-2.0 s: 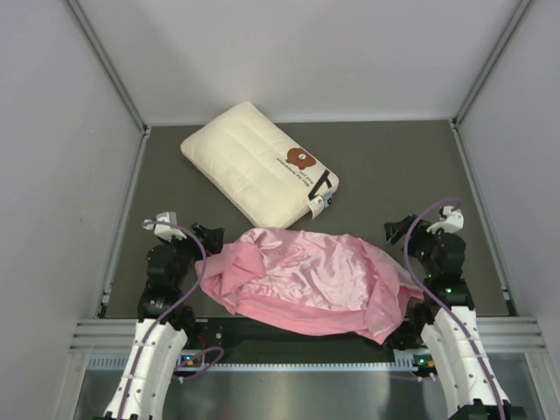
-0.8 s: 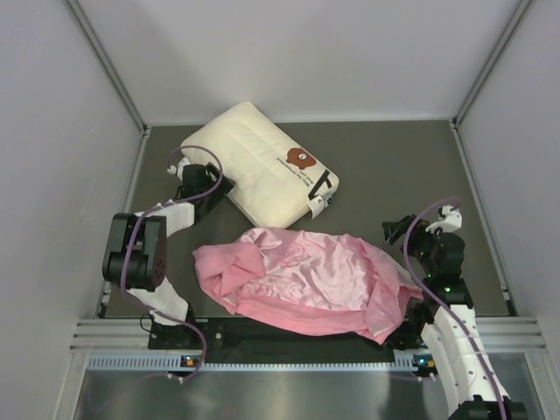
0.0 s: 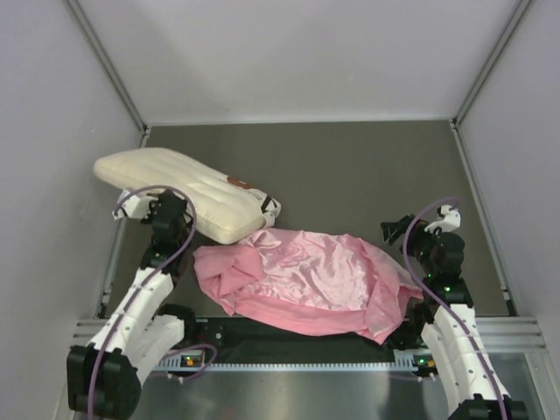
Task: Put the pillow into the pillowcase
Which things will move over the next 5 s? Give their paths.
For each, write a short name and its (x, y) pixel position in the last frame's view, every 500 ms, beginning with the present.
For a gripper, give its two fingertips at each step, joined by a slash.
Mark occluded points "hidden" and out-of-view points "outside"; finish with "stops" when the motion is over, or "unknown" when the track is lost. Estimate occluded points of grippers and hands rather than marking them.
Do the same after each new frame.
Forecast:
pink pillowcase: (311, 282) (311, 282) (310, 282) (322, 270) (352, 240) (359, 233) (359, 233) (359, 233) (357, 232) (354, 230) (354, 225)
robot's left gripper: (168, 192)/(169, 191) (166, 198)/(187, 175) (193, 192)/(217, 177) (227, 211)/(254, 202) (235, 210)/(262, 204) (254, 209)/(281, 209) (224, 226)/(253, 222) (216, 240)/(245, 234) (235, 239)/(262, 237) (255, 242)/(280, 244) (268, 245)/(268, 245)
robot's right gripper: (383, 223)/(407, 231) (375, 225)/(398, 230) (332, 235)/(359, 231) (357, 239)/(357, 239) (379, 165)/(409, 171) (334, 228)/(356, 224) (300, 281)/(318, 269) (302, 272)/(302, 271) (316, 209)/(316, 209) (321, 182)/(321, 182) (333, 148)/(333, 148)

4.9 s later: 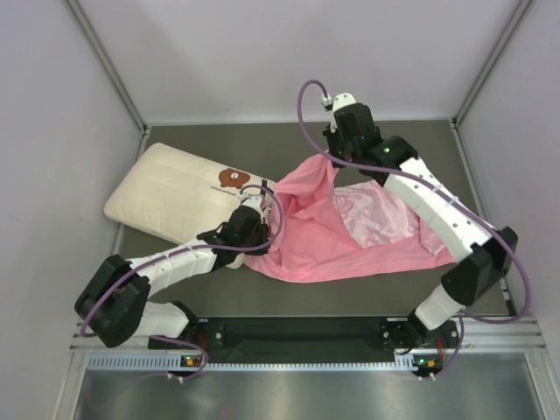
robot's left gripper: (267, 245)/(269, 245) (273, 249)/(273, 249) (271, 252)/(271, 252) (265, 252)/(265, 252) (262, 255)/(262, 255) stops
robot's right gripper: (335, 153)/(335, 153) (294, 111)/(300, 110) (318, 134)/(345, 130) (374, 197)/(397, 200) (366, 209)/(388, 210) (375, 212)/(375, 212) (367, 162)/(368, 162) (358, 195)/(381, 195) (363, 211)/(365, 211) (358, 147)/(359, 147) (347, 137)/(376, 138)

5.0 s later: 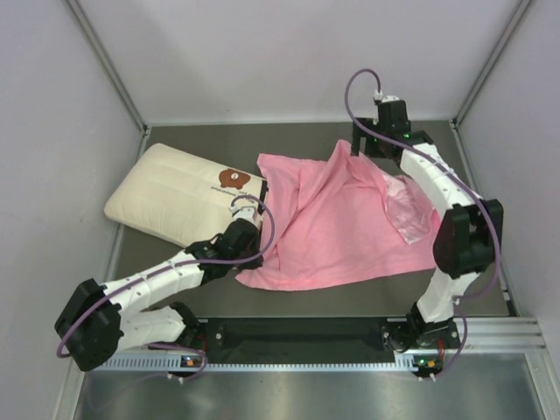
cream pillow with bear print: (192, 203) (192, 203) (192, 203) (192, 203) (192, 203) (192, 203) (192, 203) (192, 203) (191, 202) (185, 195) (179, 189)
pink pillowcase: (348, 220) (348, 220) (349, 218) (352, 213) (353, 216) (353, 216) (354, 216) (359, 219) stops
robot's left gripper: (261, 259)/(261, 259) (259, 257)/(259, 257) (259, 258)/(259, 258) (254, 264)/(254, 264) (254, 266)/(254, 266) (253, 264)/(253, 264) (254, 264)/(254, 264) (265, 270)/(280, 273) (221, 238)/(254, 237) (220, 231)/(231, 231) (198, 206)/(198, 206)
robot's right gripper: (354, 151)/(383, 152) (382, 213)/(405, 215) (395, 206)/(396, 206) (420, 111)/(432, 115) (378, 165)/(408, 172) (356, 227)/(385, 232) (376, 238)/(376, 238) (404, 236)/(428, 254) (360, 221)/(388, 227) (301, 212)/(327, 210) (293, 219)/(311, 217)

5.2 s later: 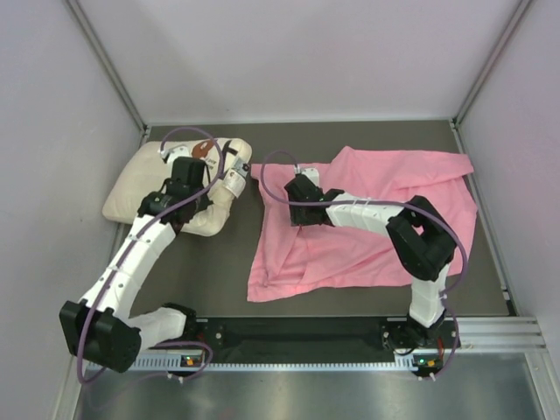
cream pillow with bear print: (177, 186) (180, 192) (179, 192) (182, 196) (185, 197) (197, 200) (215, 208) (226, 213) (225, 214) (234, 209) (246, 202)
robot's left gripper: (198, 201)/(198, 200) (202, 207)/(202, 206) (200, 206)/(200, 205) (207, 212)/(208, 212) (210, 212)/(211, 212) (222, 214)/(222, 214) (261, 227)/(262, 227) (267, 236)/(268, 236) (265, 239)/(265, 239) (278, 223)/(279, 223) (293, 219)/(294, 219)
robot's right gripper: (296, 219)/(310, 217) (270, 209)/(293, 205) (262, 217)/(282, 212) (275, 206)/(294, 201) (297, 222)/(300, 221) (306, 217)/(306, 217) (314, 212)/(314, 212) (317, 205)/(317, 205) (321, 198)/(321, 198) (303, 213)/(303, 213) (311, 213)/(311, 213)

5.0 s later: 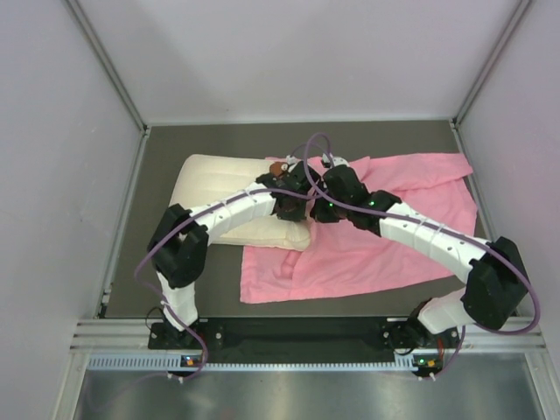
cream pillow with bear print: (246, 202) (248, 203) (248, 204) (247, 203) (247, 206) (256, 216) (253, 210) (251, 209) (253, 212) (259, 219) (261, 229)
robot's left gripper: (293, 219)/(294, 219) (287, 216)/(302, 216) (234, 210)/(258, 207) (247, 224)/(247, 224) (255, 207)/(255, 207) (266, 232)/(266, 232) (261, 226)/(261, 226) (260, 225)/(261, 225) (258, 223)/(258, 223) (268, 228)/(269, 228) (237, 227)/(264, 227)
robot's right gripper: (311, 213)/(311, 213) (312, 206)/(312, 206) (309, 205)/(309, 205) (306, 206)/(306, 206) (299, 193)/(299, 193) (302, 204)/(303, 204) (312, 227)/(328, 225) (326, 241)/(326, 241) (285, 241)/(285, 241) (276, 242)/(279, 241) (304, 217)/(317, 215)

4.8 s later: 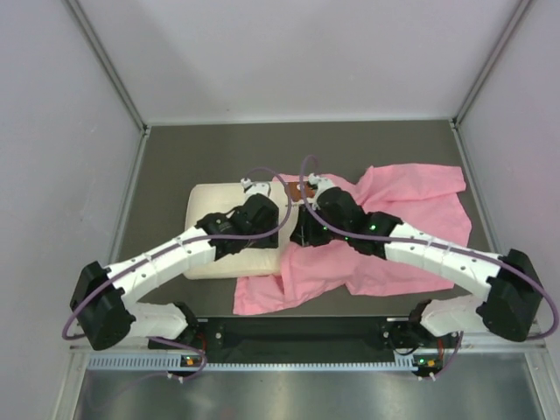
cream pillow with bear print: (262, 229) (260, 229) (260, 229) (261, 227) (271, 227) (285, 227) (300, 228) (308, 234) (312, 245) (308, 246) (306, 245)
pink pillowcase: (359, 236) (359, 236) (359, 236) (359, 235) (361, 234) (366, 234) (369, 234) (370, 234) (374, 233) (381, 233) (382, 233)
robot's left gripper: (257, 237)/(276, 238) (202, 211)/(232, 202) (192, 217)/(219, 208) (213, 208)/(216, 207) (226, 204)/(227, 204) (244, 202)/(245, 202) (259, 210)/(260, 210) (260, 229)/(261, 229) (250, 237)/(255, 237) (218, 237)/(246, 230) (218, 228)/(246, 221)
robot's right gripper: (292, 237)/(300, 235) (300, 198)/(321, 196) (319, 195)/(327, 194) (326, 169)/(326, 169) (295, 171)/(295, 171) (288, 169)/(288, 169) (289, 179)/(289, 179) (275, 185)/(275, 185) (284, 195)/(288, 194) (299, 201)/(321, 193) (330, 188)/(351, 182)

